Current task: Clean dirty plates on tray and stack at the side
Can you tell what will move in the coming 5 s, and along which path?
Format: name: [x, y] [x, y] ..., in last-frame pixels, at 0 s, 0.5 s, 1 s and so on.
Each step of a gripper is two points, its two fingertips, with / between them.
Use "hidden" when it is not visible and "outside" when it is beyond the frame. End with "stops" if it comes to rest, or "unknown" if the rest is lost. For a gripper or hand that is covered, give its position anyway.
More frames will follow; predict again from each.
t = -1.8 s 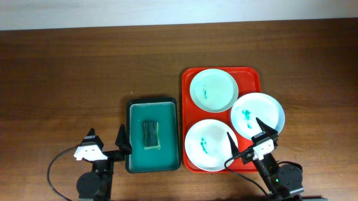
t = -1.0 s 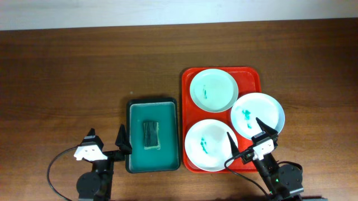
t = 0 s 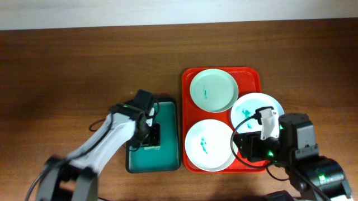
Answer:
white plate: [211, 145] [211, 145] [211, 145] [211, 145] [210, 141] [209, 138] [210, 137] [210, 137] [193, 125] [175, 112] [162, 106]
green sponge: [151, 135] [151, 135] [148, 144] [162, 125] [181, 129] [200, 136] [191, 134] [152, 135] hidden hidden hidden
robot's left gripper: [145, 141]/[158, 140] [139, 124]/[151, 122] [143, 140]/[149, 140] [157, 122]/[157, 122] [213, 141]/[213, 141] [218, 130]/[218, 130] [188, 127]/[188, 127] [150, 132]/[151, 132] [105, 123]/[135, 116] [101, 129]/[131, 122] [99, 135]/[130, 128]
robot's right gripper: [233, 137]/[247, 135] [233, 137]/[247, 136] [245, 146]/[258, 150] [237, 143]/[248, 147] [233, 143]/[233, 143] [233, 143]/[233, 143] [233, 143]/[233, 143] [233, 144]/[233, 144] [196, 116]/[196, 116] [190, 106]/[190, 106] [190, 106]/[190, 106]

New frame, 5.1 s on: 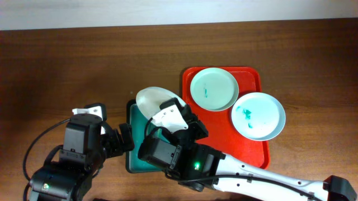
white plate: [161, 106] [158, 116] [198, 111] [280, 105] [312, 119] [312, 119] [301, 151] [299, 159] stops
light blue plate: [258, 116] [258, 116] [258, 116] [258, 116] [258, 116] [258, 116] [248, 122] [228, 136] [224, 139] stops
green sponge: hidden hidden hidden [152, 136] [152, 136] [152, 136] [152, 136] [152, 136] [152, 138] [155, 138] [165, 124]
robot's left gripper: [99, 135]/[130, 128] [99, 135]/[130, 127] [99, 127]/[132, 126] [107, 127]/[139, 129] [107, 127]/[139, 129] [126, 126]/[148, 127] [119, 126]/[149, 130] [130, 131]/[153, 133] [142, 135]/[159, 135] [143, 127]/[157, 128] [154, 123]/[154, 123]
robot's right gripper: [188, 106]/[188, 106] [182, 109]/[182, 109] [191, 117]/[192, 117] [333, 125]/[333, 125] [319, 113]/[329, 126] [249, 122]/[262, 125] [279, 126]/[279, 126] [244, 135]/[252, 137] [246, 136]/[255, 138] [253, 139]/[263, 142] [247, 134]/[260, 138]

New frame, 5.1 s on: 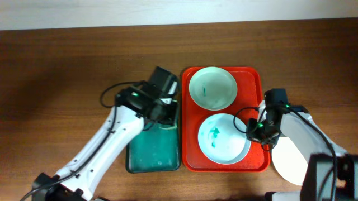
light blue plate: [224, 139] [221, 135] [220, 133] [219, 131] [218, 132] [211, 130] [193, 125] [175, 119] [164, 115] [211, 118] [281, 128]
green sponge: [168, 117] [219, 135] [232, 142] [212, 123] [206, 127] [197, 131] [180, 136] [163, 141] [153, 143] stops
robot's left gripper: [166, 114]/[166, 114] [217, 130]/[217, 130] [232, 141]/[232, 141] [208, 119]/[208, 119] [219, 139]/[219, 139] [178, 118]/[178, 118] [143, 140]/[157, 142] [110, 133]/[142, 134] [104, 132]/[137, 130] stops
robot's right gripper: [248, 137]/[252, 139] [243, 139]/[244, 139] [242, 140]/[242, 140] [242, 140]/[242, 140] [241, 140]/[242, 140] [241, 140]/[241, 140] [219, 121]/[219, 121] [188, 117]/[188, 117] [190, 115]/[190, 115] [213, 117]/[213, 117] [318, 166]/[318, 166]

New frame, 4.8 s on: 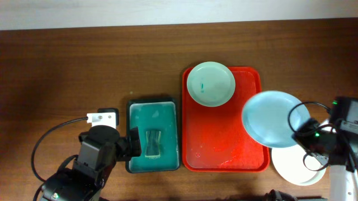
light blue plate: [276, 119] [289, 141] [299, 159] stops
pale green plate: [211, 84] [211, 84] [213, 86] [218, 108] [217, 131] [217, 131] [217, 127] [216, 127] stops
green sponge: [153, 143] [153, 143] [153, 143] [153, 143] [152, 145] [152, 145] [216, 124] [216, 120] [206, 136] [216, 120] [171, 116]
robot's left gripper: [104, 131]/[136, 129] [104, 130]/[137, 128] [114, 124]/[145, 123] [121, 124]/[151, 124] [153, 140]/[154, 141] [154, 150]/[154, 150] [216, 121]/[216, 121] [196, 120]/[196, 120] [211, 147]/[211, 147] [212, 111]/[212, 111] [186, 112]/[186, 112]
robot's right gripper: [301, 138]/[301, 138] [300, 146]/[306, 160] [233, 84]/[245, 86] [251, 126]/[252, 126] [251, 135]/[258, 137] [244, 131]/[256, 134] [240, 133]/[240, 133] stops

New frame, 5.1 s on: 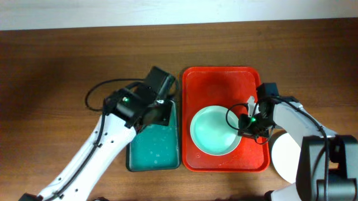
pale green plate: [216, 130] [171, 119] [163, 104] [238, 101] [287, 136] [299, 159] stops
green sponge: [159, 116] [152, 138] stops
robot's left gripper: [160, 113]/[160, 113] [123, 132]/[153, 133] [98, 134]/[132, 134] [98, 134]/[132, 134] [97, 134]/[131, 133] [96, 134]/[131, 133] [96, 134]/[131, 133] [85, 124]/[119, 119] [88, 131]/[114, 125] stops
robot's right gripper: [239, 134]/[239, 134] [199, 114]/[199, 114] [192, 109]/[192, 109] [213, 104]/[213, 103] [320, 171]/[321, 176] [251, 152]/[279, 142] [234, 133]/[260, 118] stops

